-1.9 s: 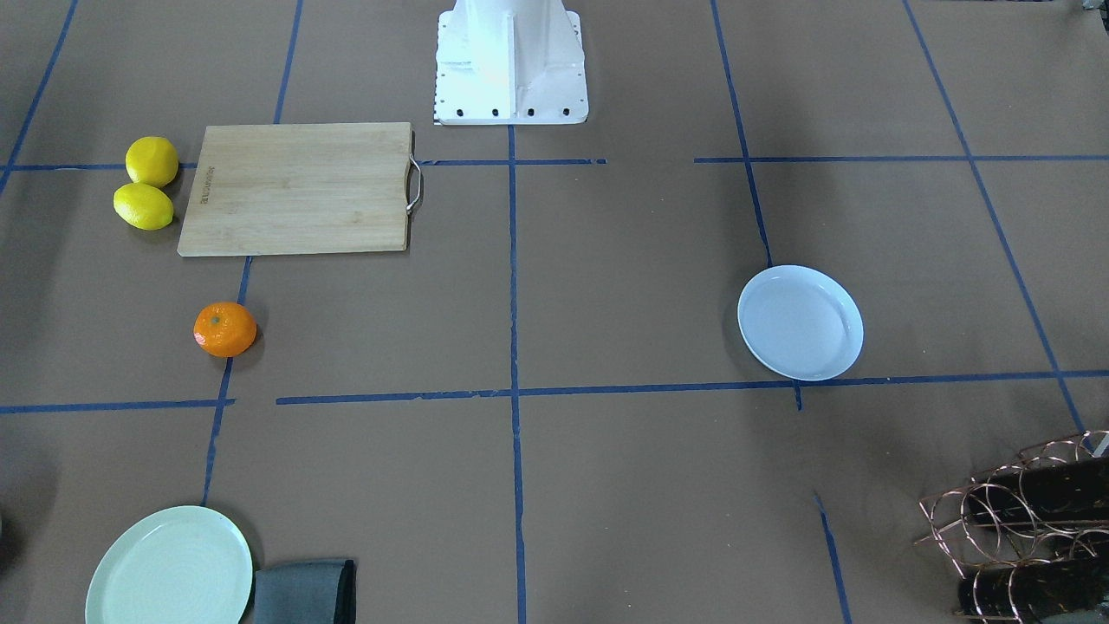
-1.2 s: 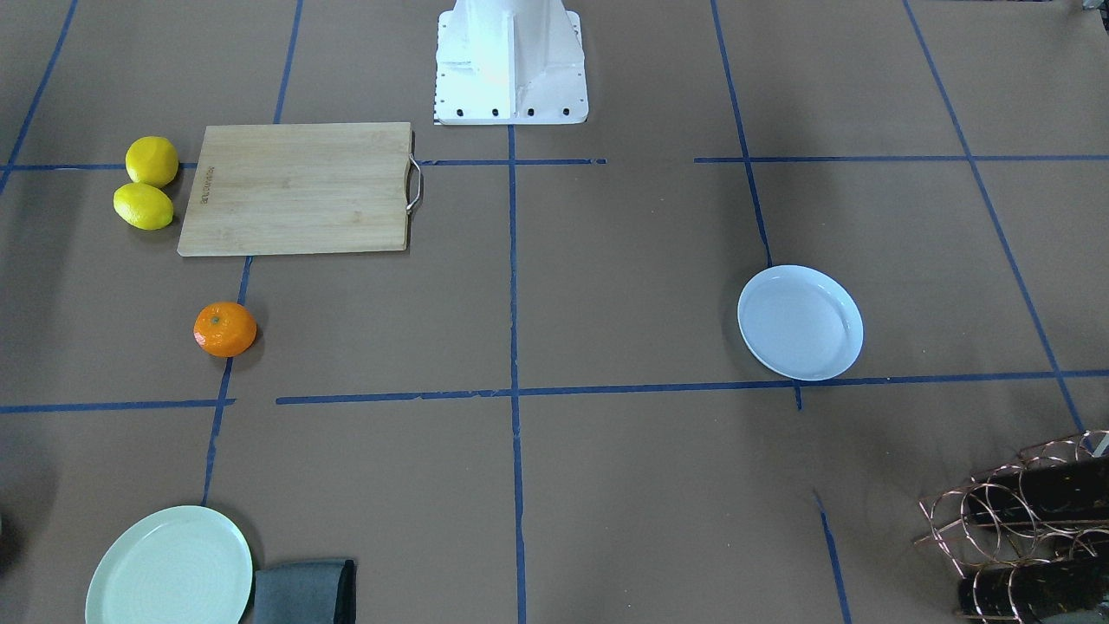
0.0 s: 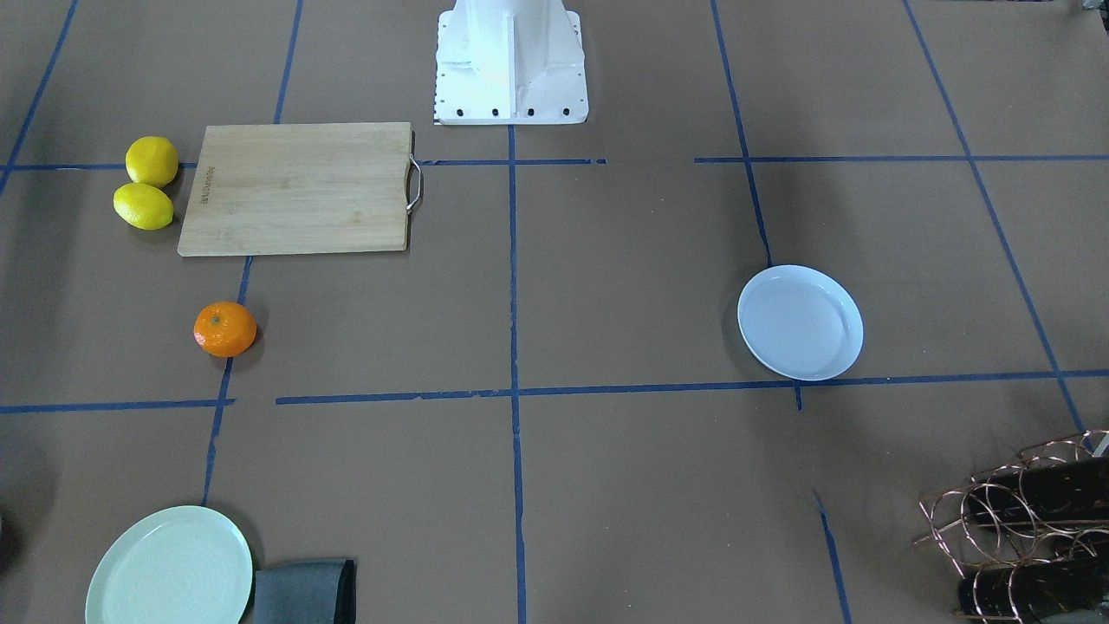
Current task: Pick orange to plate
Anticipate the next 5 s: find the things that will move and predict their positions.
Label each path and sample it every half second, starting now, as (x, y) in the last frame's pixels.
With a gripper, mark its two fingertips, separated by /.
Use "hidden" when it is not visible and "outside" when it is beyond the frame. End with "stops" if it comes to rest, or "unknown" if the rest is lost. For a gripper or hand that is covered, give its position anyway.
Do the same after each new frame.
pale blue plate: (801, 322) (801, 322) (801, 322) (798, 324) (796, 325) (738, 331) (646, 339) (572, 345) (548, 343) (523, 342) (522, 341)
robot's left gripper: outside outside/(1049, 251) (970, 301)/(927, 298) (893, 324)/(858, 326) (865, 328)/(853, 329) (839, 317)/(838, 317) (757, 330)/(757, 330) (618, 336)/(617, 336) (589, 328)/(579, 328) (637, 310)/(579, 305) (839, 307)/(769, 291)

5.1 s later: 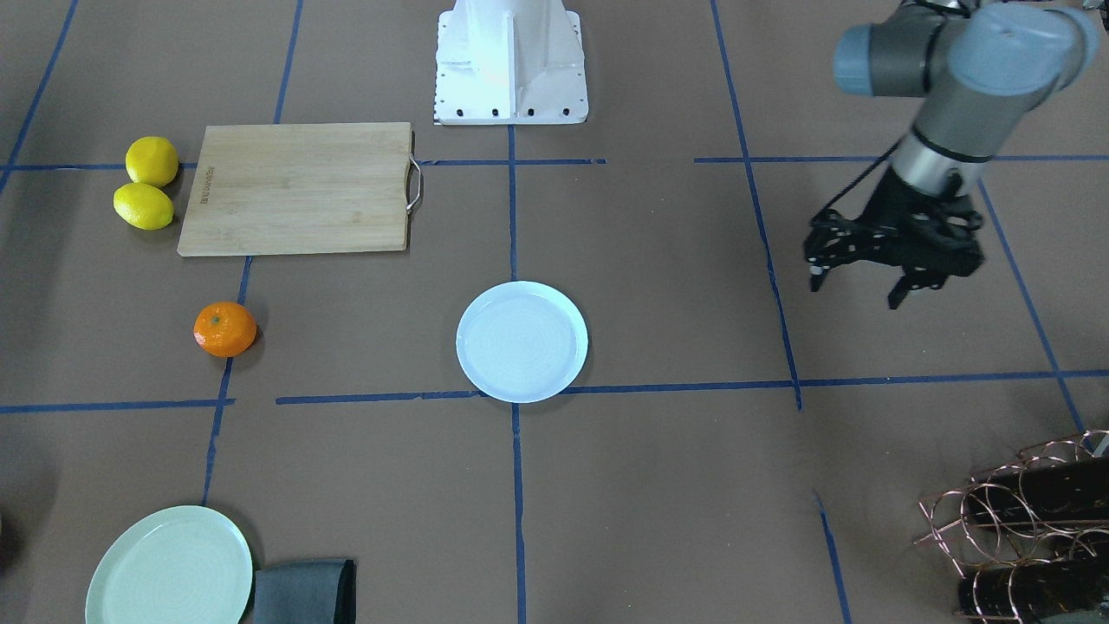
robot's left gripper: (909, 307)/(836, 290) outside/(1102, 253) outside outside stops
robot's right gripper: outside outside outside (8, 276)/outside (199, 301)/(127, 322) (245, 309)/(178, 328) (252, 315)/(186, 333) (257, 334)/(191, 351) (254, 336)/(188, 352) (264, 333)/(200, 349) (264, 334)/(203, 349)

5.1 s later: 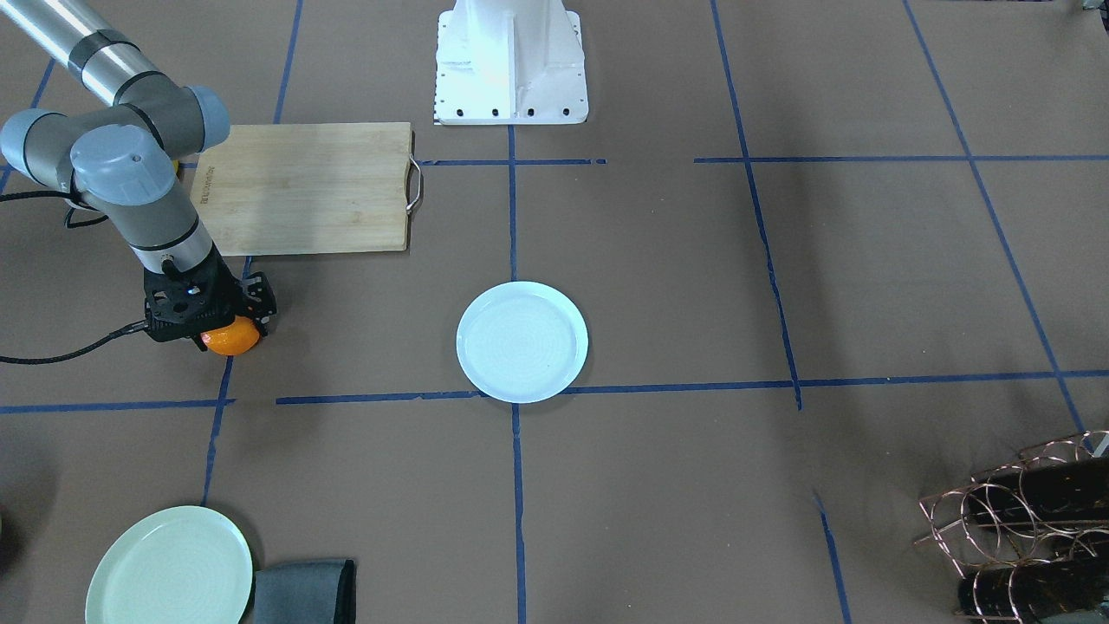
orange: (230, 329) (357, 310) (435, 307) (471, 316) (506, 326) (522, 329) stops
robot's right gripper: (265, 334)/(207, 349) (368, 324)/(312, 333) (523, 315)/(467, 317) (549, 336)/(497, 332) (543, 344)/(493, 338) (546, 344)/(497, 339) (561, 344)/(499, 339) (521, 355)/(450, 356) (307, 322)/(215, 343) (61, 306)/outside outside

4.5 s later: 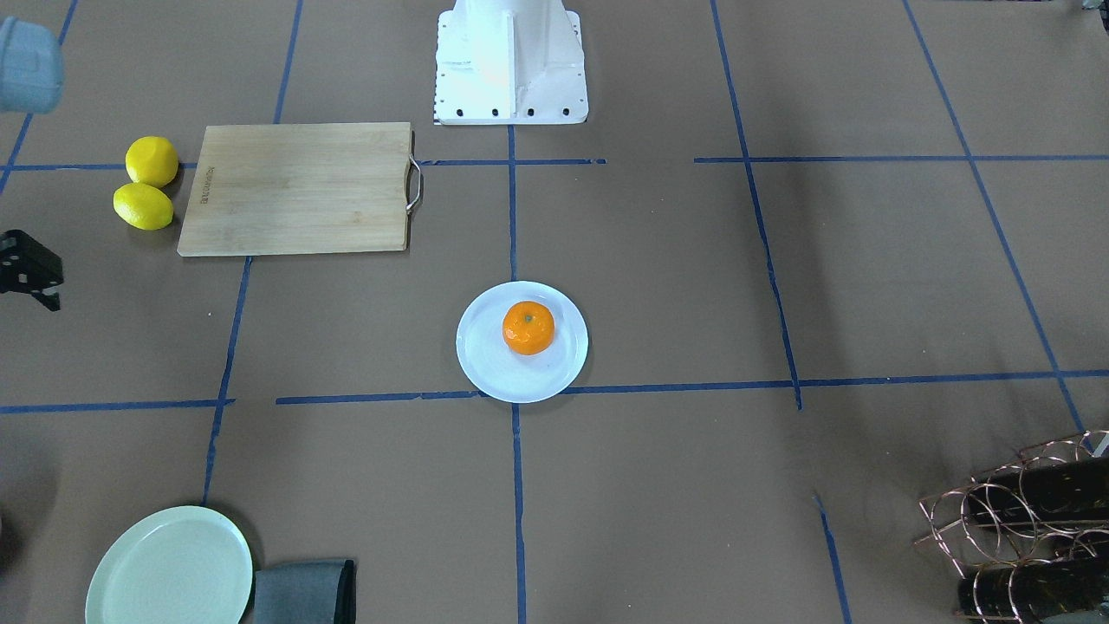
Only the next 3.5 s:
robot's right gripper: (49, 304)/outside outside outside stops

